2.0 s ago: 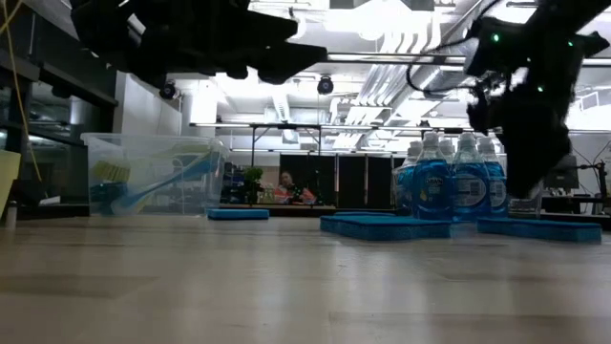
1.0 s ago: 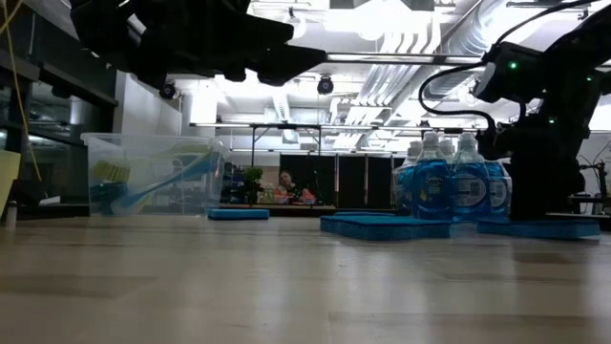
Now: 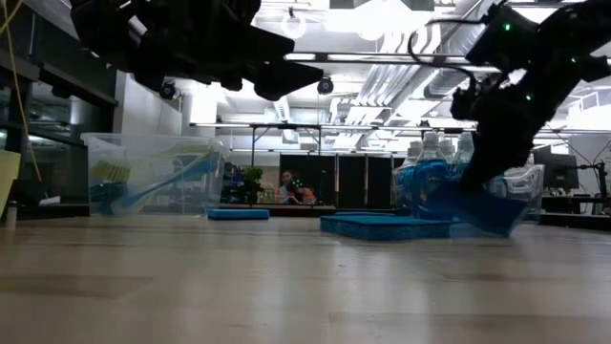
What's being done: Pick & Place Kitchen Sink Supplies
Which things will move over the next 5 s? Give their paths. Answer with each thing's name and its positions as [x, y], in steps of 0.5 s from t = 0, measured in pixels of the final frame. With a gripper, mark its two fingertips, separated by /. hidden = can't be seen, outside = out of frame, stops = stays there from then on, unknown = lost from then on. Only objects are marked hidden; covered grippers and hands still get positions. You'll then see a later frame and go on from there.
blue sponge: [475, 206] [446, 164] [417, 121] [393, 84] [383, 69] [361, 68] [341, 77] [334, 89] [336, 93] [327, 96] [273, 92]
robot's left gripper: [322, 71]/[294, 41] [320, 79]/[292, 43] [317, 90]/[295, 35] [319, 94]/[311, 39] [311, 108]/[326, 68] [320, 92]/[335, 48] [332, 78]/[347, 38] [336, 76]/[347, 51] [336, 79]/[338, 75] [335, 82]/[336, 81] [289, 78]/[289, 77]
robot's right gripper: [462, 192]/[462, 192] [412, 133]/[412, 133] [394, 82]/[394, 82] [394, 64]/[394, 64] [390, 39]/[390, 39] [363, 53]/[363, 53] [338, 51]/[338, 51] [338, 69]/[338, 69] [339, 73]/[339, 73] [337, 73]/[340, 78] [366, 62]/[369, 72]

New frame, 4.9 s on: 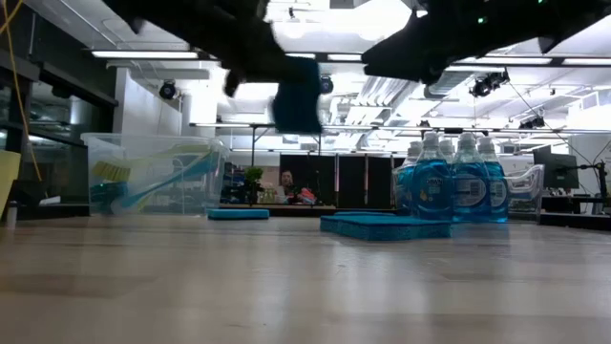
blue sponge: [297, 95] [179, 84] hidden hidden hidden hidden hidden hidden hidden hidden hidden
robot's left gripper: [305, 78]/[305, 78] [204, 64]/[204, 63] [48, 19]/[48, 18] outside outside outside outside outside outside [44, 90]/[24, 87] [189, 56]/[187, 54]
robot's right gripper: [359, 59]/[362, 70] [378, 75]/[379, 84] [381, 82]/[382, 91] [382, 86]/[383, 94] [382, 86]/[383, 94] [382, 86]/[383, 94] [382, 85]/[383, 94] [383, 85]/[383, 93] [392, 96]/[388, 104] [442, 174]/[417, 171] [449, 237]/[422, 226]

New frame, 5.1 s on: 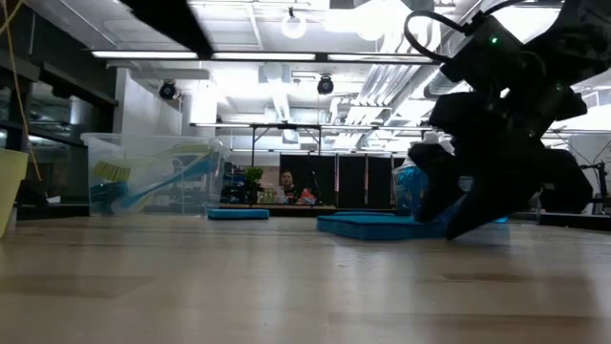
blue sponge: [391, 228] [389, 227] [386, 225] [387, 212] [390, 191] [373, 157] [346, 122] [333, 118] [335, 118] [334, 130] [327, 128]
robot's left gripper: [217, 54]/[216, 50] [288, 133]/[291, 128] [306, 122]/[310, 115] [308, 119]/[314, 110] [328, 104]/[335, 91] [329, 112]/[336, 93] [320, 128]/[334, 96] [322, 125]/[332, 99] [326, 114]/[327, 111] [320, 125]/[321, 124] [309, 123]/[309, 123]
robot's right gripper: [444, 240]/[419, 228] [441, 242]/[420, 232] [428, 237]/[420, 231] [425, 229]/[425, 229] [429, 199]/[429, 199] [413, 157]/[413, 157] [385, 120]/[385, 120] [370, 120]/[370, 120] [370, 123]/[370, 123] [375, 123]/[373, 108] [418, 131]/[418, 121]

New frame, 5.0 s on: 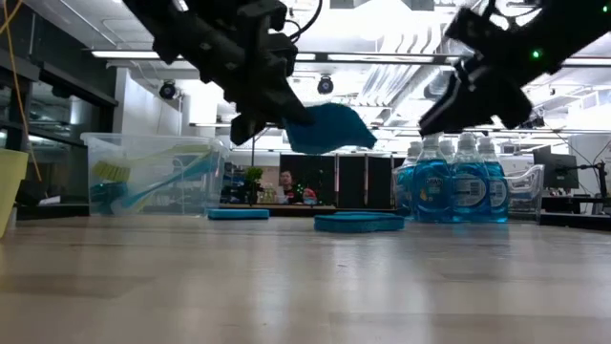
blue sponge: [327, 128] [171, 101] [38, 83] [0, 74] hidden hidden hidden hidden hidden hidden hidden
robot's left gripper: [309, 123]/[309, 123] [208, 78]/[208, 78] outside outside outside outside outside outside outside [191, 50]/[218, 41] [267, 91]/[294, 84]
robot's right gripper: [418, 131]/[418, 121] [439, 172]/[434, 165] [438, 174]/[434, 168] [433, 165]/[429, 162] [433, 165]/[429, 162] [433, 165]/[429, 162] [435, 166]/[430, 164] [435, 166]/[429, 163] [423, 165]/[413, 159] [405, 215]/[394, 201] [398, 232]/[389, 217]

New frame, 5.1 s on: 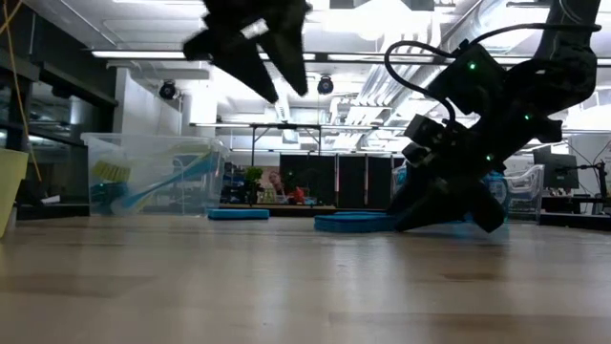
blue sponge: [359, 224] [360, 217] [364, 203] [374, 182] [382, 166] [374, 146] [373, 137] [372, 131] [374, 133] [375, 135] [368, 136]
robot's left gripper: [278, 100]/[304, 93] [332, 133]/[355, 121] [335, 146]/[357, 137] [334, 148]/[353, 136] [345, 140]/[362, 122] [344, 140]/[362, 122] [342, 141]/[360, 122] [341, 143]/[358, 124] [344, 139]/[353, 129] [348, 134]/[348, 133] [347, 137]/[347, 136]
robot's right gripper: [398, 233]/[390, 219] [400, 233]/[395, 225] [401, 231]/[401, 230] [413, 192]/[413, 191] [425, 173]/[425, 173] [411, 148]/[411, 148] [406, 137]/[406, 137] [410, 130]/[410, 130] [410, 131]/[410, 131] [409, 134]/[410, 128] [417, 136]/[425, 114]

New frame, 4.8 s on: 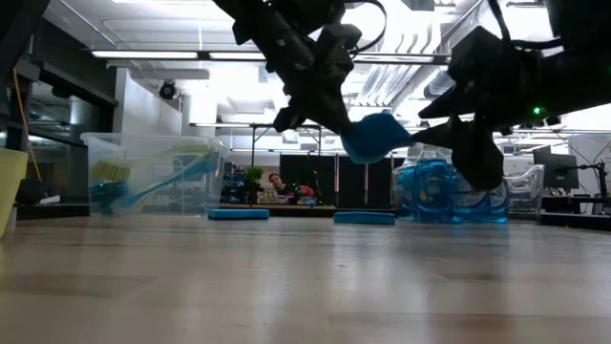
blue sponge: [376, 138] [356, 135] [240, 120] [122, 85] [23, 66] [0, 98] hidden hidden hidden hidden hidden
robot's left gripper: [347, 135]/[348, 134] [329, 131]/[329, 130] [213, 106]/[213, 106] [69, 57]/[69, 57] outside outside outside outside outside outside outside
robot's right gripper: [414, 138]/[419, 118] [421, 143]/[431, 127] [428, 189]/[430, 175] [429, 193]/[430, 179] stops

